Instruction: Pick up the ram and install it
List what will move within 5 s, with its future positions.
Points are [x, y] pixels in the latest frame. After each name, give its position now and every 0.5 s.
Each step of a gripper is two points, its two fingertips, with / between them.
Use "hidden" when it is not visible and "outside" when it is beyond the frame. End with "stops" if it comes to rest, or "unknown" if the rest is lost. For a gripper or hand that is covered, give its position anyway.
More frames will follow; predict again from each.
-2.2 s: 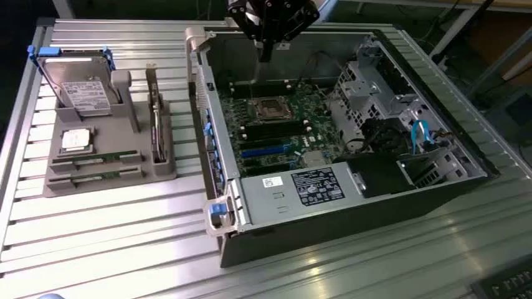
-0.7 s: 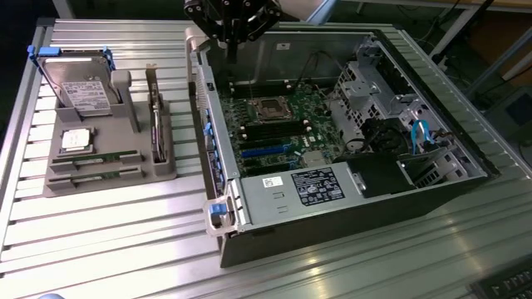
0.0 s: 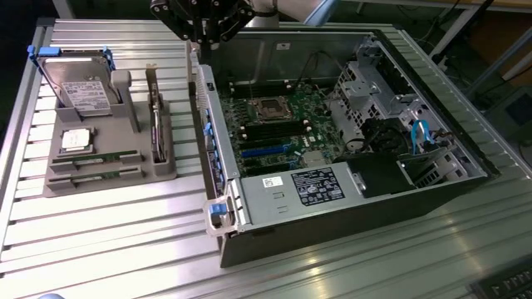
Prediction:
black robot gripper: [203, 64]/[208, 64] [182, 65]/[187, 65] [157, 66]/[162, 66] [127, 67]/[132, 67] [97, 69]/[102, 69] [79, 69]/[84, 69] [69, 70]/[74, 70] [66, 72]/[71, 72] [65, 74]/[70, 74] [63, 76]/[68, 76] [62, 78]/[67, 78]

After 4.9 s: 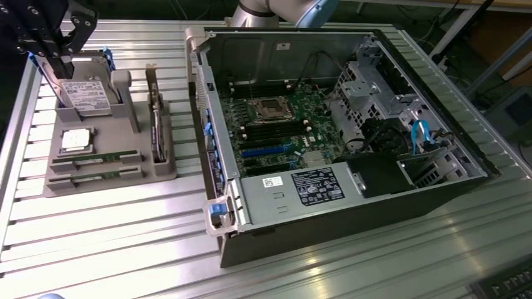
black robot gripper: [62, 78]/[67, 78] [62, 78]/[67, 78] [63, 78]/[68, 78] [64, 80]/[69, 80] [67, 85]/[72, 85] [71, 92]/[76, 92] [75, 98]/[80, 98] [77, 102]/[82, 102] [79, 105]/[84, 105] stops

